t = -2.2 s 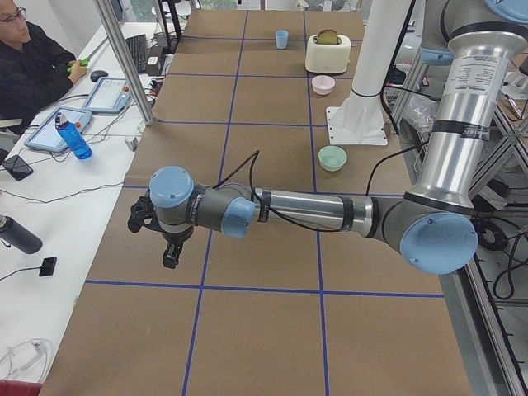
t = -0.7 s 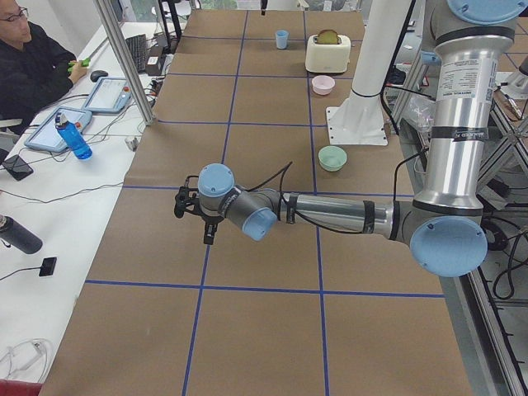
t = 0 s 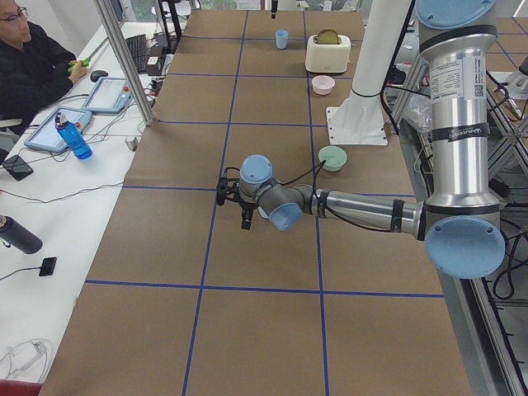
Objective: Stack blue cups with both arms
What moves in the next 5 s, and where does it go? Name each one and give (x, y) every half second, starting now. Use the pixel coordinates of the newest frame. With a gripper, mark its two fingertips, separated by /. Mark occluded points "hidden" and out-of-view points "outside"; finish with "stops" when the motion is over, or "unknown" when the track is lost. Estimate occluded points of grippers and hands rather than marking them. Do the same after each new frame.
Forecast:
light blue cup: (266, 207) (266, 207) (266, 207) (266, 207) (263, 192) (259, 172) (255, 147) (257, 133) (258, 119) (260, 114) (261, 112)
robot's left gripper: (245, 225)/(248, 201) (257, 218)/(260, 196) (261, 220)/(264, 199) (262, 218)/(264, 201) (263, 208)/(263, 207) (260, 183)/(260, 182) (253, 148)/(253, 148) (256, 130)/(256, 129) (259, 123)/(259, 123) (262, 118)/(262, 117) (263, 116)/(263, 115)
robot's right gripper: (273, 19)/(272, 14) (275, 22)/(274, 16) (275, 23)/(274, 17) (275, 23)/(274, 17) (276, 24)/(275, 19) (278, 27)/(277, 21) (280, 30)/(279, 24) (282, 33)/(280, 27) (282, 34)/(280, 28) (281, 35)/(280, 32) (279, 34)/(279, 34)

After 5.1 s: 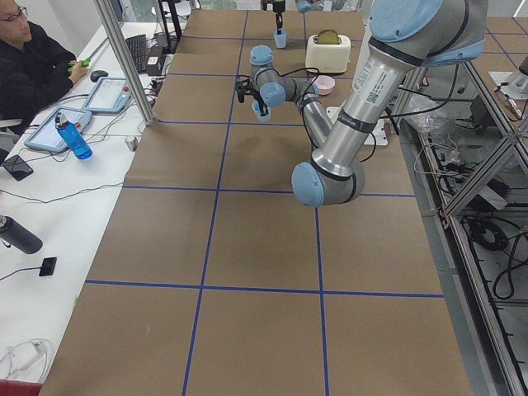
light blue cup: (262, 111) (264, 112) (266, 113) (268, 115) stops
light blue cup: (280, 39) (271, 35) (262, 31) (251, 23) (247, 20) (243, 17) (242, 18) (244, 27) (247, 42) (250, 59) (253, 75)
robot's left gripper: (263, 116)/(263, 115) (264, 116)/(263, 116) (267, 118)/(267, 118) (269, 119)/(269, 119) (269, 121)/(269, 120) (269, 122)/(269, 119) (269, 122)/(267, 107) (254, 120)/(253, 103) (229, 133)/(232, 113) (200, 156)/(205, 135) (175, 182)/(184, 159)
robot's right gripper: (279, 34)/(279, 34) (273, 34)/(273, 34) (262, 27)/(262, 27) (251, 19)/(251, 19) (245, 15)/(245, 15) (244, 13)/(244, 13) (242, 12)/(242, 12) (245, 22)/(245, 22) (250, 39)/(250, 38) (254, 59)/(254, 58) (257, 71)/(257, 70)

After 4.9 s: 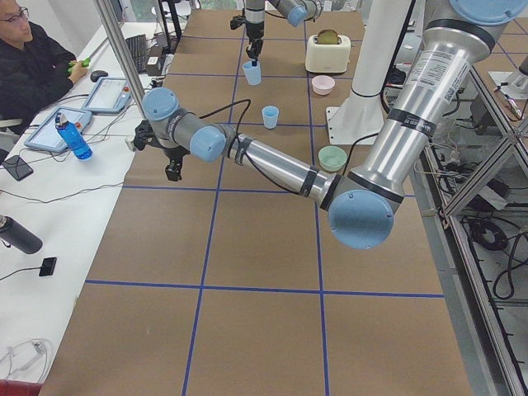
light blue cup: (252, 73) (255, 82) (258, 92) (262, 97) (265, 99) (268, 102) (267, 102) (266, 102) (267, 107) (269, 112) (270, 114)
robot's left gripper: (178, 179)/(187, 156) (162, 202)/(174, 177) (154, 218)/(168, 192) (153, 220)/(167, 195) (152, 220)/(166, 194) (153, 220)/(166, 195) (153, 221)/(167, 195) (153, 221)/(167, 195) (154, 222)/(167, 196) (154, 223)/(168, 198) (156, 226)/(169, 200)
robot's right gripper: (256, 69)/(257, 69) (259, 79)/(260, 78) (263, 88)/(263, 87) (267, 95)/(268, 95) (271, 97)/(271, 96) (272, 98)/(272, 98) (272, 98)/(273, 98) (271, 98)/(271, 97) (269, 99)/(272, 95) (255, 85)/(261, 77) (236, 50)/(241, 43)

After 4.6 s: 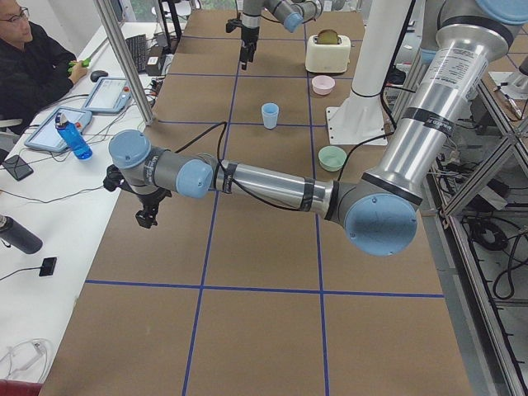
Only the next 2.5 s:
robot's left gripper: (154, 223)/(168, 198) (157, 228)/(171, 202) (160, 233)/(173, 207) (163, 240)/(177, 214) (164, 245)/(179, 219) (170, 252)/(183, 226)
robot's right gripper: (247, 75)/(253, 67) (235, 43)/(239, 36) (240, 17)/(241, 9) (247, 4)/outside (246, 7)/outside (240, 6)/outside

